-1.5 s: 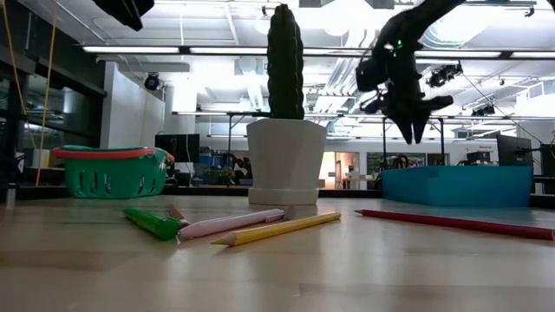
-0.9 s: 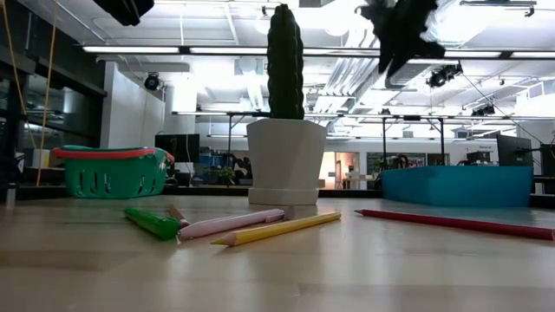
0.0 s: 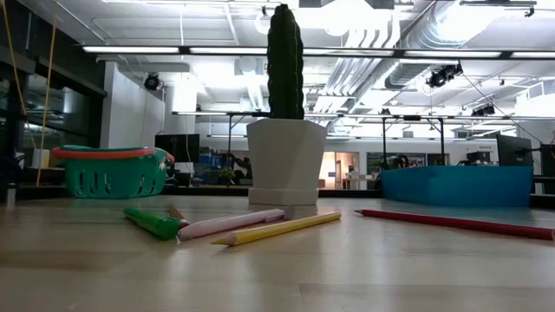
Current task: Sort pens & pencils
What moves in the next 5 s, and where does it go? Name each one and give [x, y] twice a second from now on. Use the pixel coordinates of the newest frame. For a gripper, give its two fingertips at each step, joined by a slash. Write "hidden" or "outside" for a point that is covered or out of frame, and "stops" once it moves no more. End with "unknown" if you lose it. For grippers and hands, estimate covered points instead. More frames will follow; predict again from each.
green pen: [152, 223] [152, 223] [152, 223] [152, 223] [162, 224] [168, 224] [168, 224] [168, 224] [172, 223] [168, 222] [157, 220]
pink pen: [231, 224] [231, 224] [231, 224] [231, 224] [231, 223] [232, 223] [232, 223] [232, 223] [238, 223] stops
orange pencil with eraser: [179, 218] [179, 218] [179, 218] [179, 218] [182, 218] [184, 218] [184, 218] [184, 218] [194, 218] [200, 218] [199, 218]
robot's left gripper: outside [120, 133]/[92, 131] [169, 152]/[148, 153] [151, 188]/[125, 189] [146, 214]/[119, 216] [157, 208]/[131, 211] [186, 189]/[161, 192] [185, 192]/[162, 195] [178, 215]/[153, 218] [169, 218]/[144, 220] [154, 220]/[128, 221]
robot's right gripper: outside outside outside outside outside outside outside stops

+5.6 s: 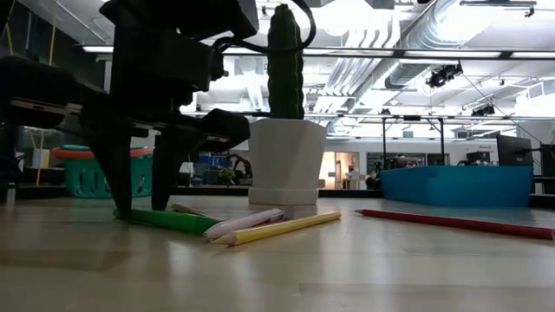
green pen: [166, 221] [156, 223] [147, 222] [138, 222] [137, 222] [152, 215] [205, 170] [235, 87] [265, 4] hidden hidden
robot's left gripper: [159, 218]/[135, 219] [142, 218]/[140, 218] [124, 229]/[111, 229] [132, 231]/[121, 231] [136, 231]/[126, 232] [161, 218]/[153, 218] [184, 184]/[176, 184] [236, 100]/[230, 100] outside outside outside
robot's right gripper: outside/[423, 2] outside/[424, 4] outside/[424, 5] outside/[424, 5] outside/[424, 5] outside/[426, 7] outside/[426, 7] outside outside outside outside

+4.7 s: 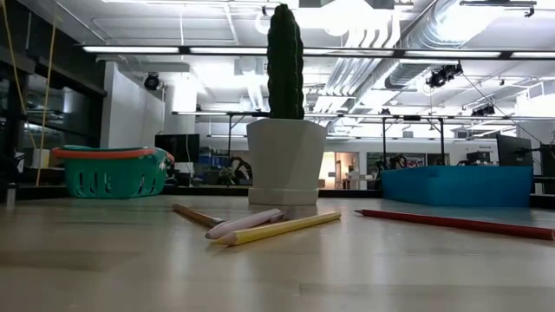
green pen: hidden hidden hidden hidden hidden hidden hidden hidden hidden [343, 4] [365, 37]
robot's right gripper: outside outside outside outside outside outside outside outside outside outside [352, 24]/[354, 26]

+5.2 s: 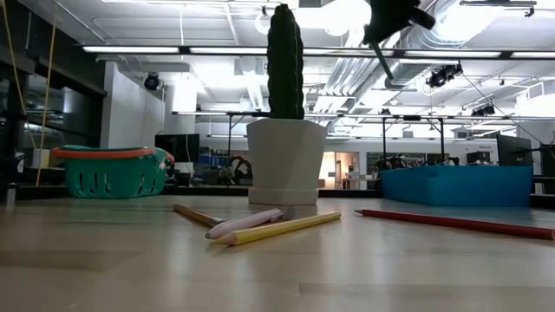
green pen: [381, 58] [404, 81] [417, 106] [414, 130] [420, 132] [426, 134] hidden hidden hidden hidden hidden
robot's right gripper: [366, 45]/[369, 47] [391, 72]/[394, 73] [402, 104]/[405, 104] [397, 133]/[400, 133] [408, 135]/[412, 135] [415, 135]/[420, 135] [415, 135]/[425, 136] [374, 113]/[383, 116] [341, 21]/[344, 30] outside outside

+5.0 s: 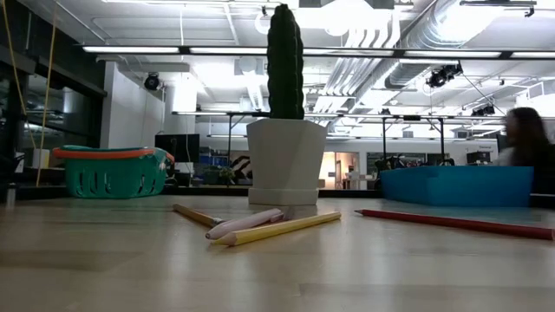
robot's left gripper: outside [180, 35]/[172, 26] [144, 21]/[133, 9] [135, 18]/[124, 5] [129, 14]/[116, 0] [133, 26]/[119, 15] [133, 26]/[119, 15] [132, 26]/[118, 14] [131, 27]/[115, 16] [124, 31]/[107, 22] [120, 32]/[101, 23]
robot's right gripper: outside outside outside outside [284, 48]/[296, 60] [281, 73]/[296, 84] [246, 95]/[264, 101] [230, 142]/[248, 146] [225, 157]/[243, 160] [237, 185]/[255, 187] [231, 216]/[251, 218]

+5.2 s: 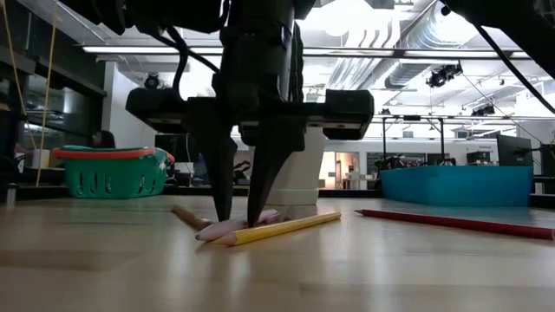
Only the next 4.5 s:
pink pen: [236, 224] [238, 224] [239, 224] [240, 224] [245, 224] [246, 223] [247, 223] [237, 212] [221, 193] [212, 182]
robot's right gripper: [233, 224]/[253, 225] [236, 224]/[254, 225] [245, 223]/[249, 224] [246, 223]/[249, 223] [250, 223]/[253, 223] [248, 225]/[262, 226] [248, 230]/[259, 231] [253, 231]/[253, 231] [241, 220]/[242, 220] [196, 151]/[197, 152]

